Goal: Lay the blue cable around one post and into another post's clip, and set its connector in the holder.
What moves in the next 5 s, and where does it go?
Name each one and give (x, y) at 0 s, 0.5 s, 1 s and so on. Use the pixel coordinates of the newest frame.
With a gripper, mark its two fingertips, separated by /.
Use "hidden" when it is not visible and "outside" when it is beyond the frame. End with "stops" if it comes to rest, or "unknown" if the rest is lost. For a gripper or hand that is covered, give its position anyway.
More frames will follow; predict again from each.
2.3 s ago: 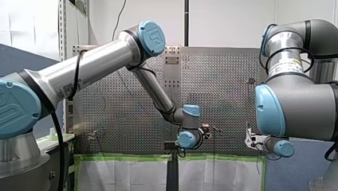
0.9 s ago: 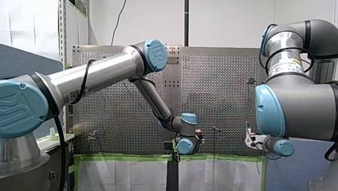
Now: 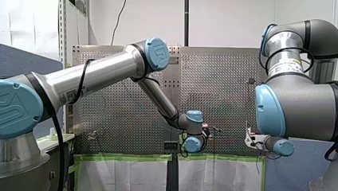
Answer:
left gripper: (206, 126)/(210, 137) (205, 127)/(206, 133) (206, 129)/(208, 138) (204, 133)/(207, 143) (203, 132)/(206, 142) (202, 132)/(204, 141) (200, 132)/(203, 141) (199, 131)/(201, 140) (199, 130)/(201, 139) (203, 130)/(204, 140) (204, 128)/(204, 138)
right gripper: (246, 121)/(248, 121) (246, 121)/(248, 121) (247, 120)/(249, 120) (247, 118)/(249, 118) (248, 117)/(250, 117) (248, 116)/(250, 116) (249, 115)/(251, 115) (249, 114)/(251, 114) stops

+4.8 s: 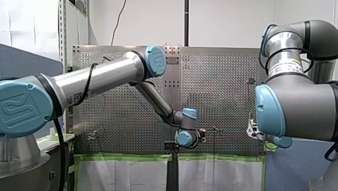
left gripper: (204, 130)/(204, 140) (205, 128)/(204, 138) (206, 129)/(204, 139) (205, 128)/(204, 138) (205, 128)/(203, 138) (203, 126)/(202, 136) (202, 124)/(201, 134) (201, 121)/(200, 131) (194, 112)/(194, 121) (185, 108)/(185, 115) (176, 104)/(175, 112)
right gripper: (250, 112)/(252, 112) (250, 112)/(252, 112) (250, 112)/(252, 112) (250, 112)/(252, 112) (250, 112)/(252, 112) (251, 107)/(253, 107) (252, 101)/(254, 101) (253, 95)/(255, 95) (252, 98)/(254, 98) stops

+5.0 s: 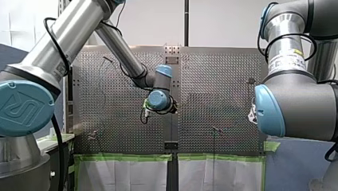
left gripper: (176, 104)/(175, 112) (157, 102)/(156, 108) (147, 88)/(146, 93) (133, 79)/(133, 83) (120, 74)/(120, 79) (109, 74)/(109, 79) (105, 78)/(105, 82) (101, 81)/(101, 85) (100, 82)/(100, 87) (100, 84)/(100, 89) (100, 86)/(100, 90)

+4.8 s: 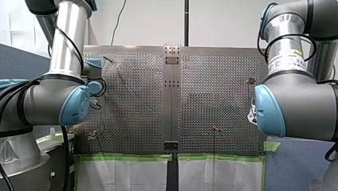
thin blue cable: (152, 108) (155, 103) (158, 102) (160, 100) stops
right gripper: (252, 98)/(254, 98) (251, 91)/(253, 91) (243, 79)/(245, 79) (244, 68)/(246, 68) (246, 61)/(248, 61) (248, 57)/(250, 57) (249, 56)/(251, 56) (248, 58)/(250, 58) stops

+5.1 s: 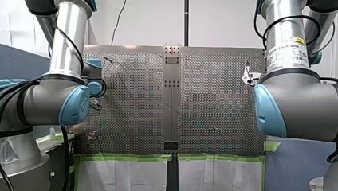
left gripper: (100, 86)/(100, 91) (100, 86)/(100, 91) (100, 86)/(100, 91) (100, 86)/(100, 91) (100, 86)/(100, 91) (100, 86)/(100, 91) (101, 84)/(101, 88) (102, 80)/(102, 84) (102, 77)/(102, 82) (100, 70)/(100, 75) (101, 54)/(100, 58)

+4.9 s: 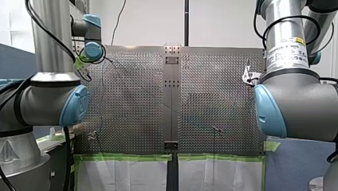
left gripper: (100, 56)/(100, 60) (103, 46)/(102, 50) (107, 44)/(105, 47) (109, 36)/(107, 39) (108, 43)/(106, 45) (106, 50)/(104, 51) (104, 55)/(102, 55) (104, 55)/(102, 55) (110, 57)/(108, 57) (119, 59)/(117, 59) (128, 60)/(126, 61)

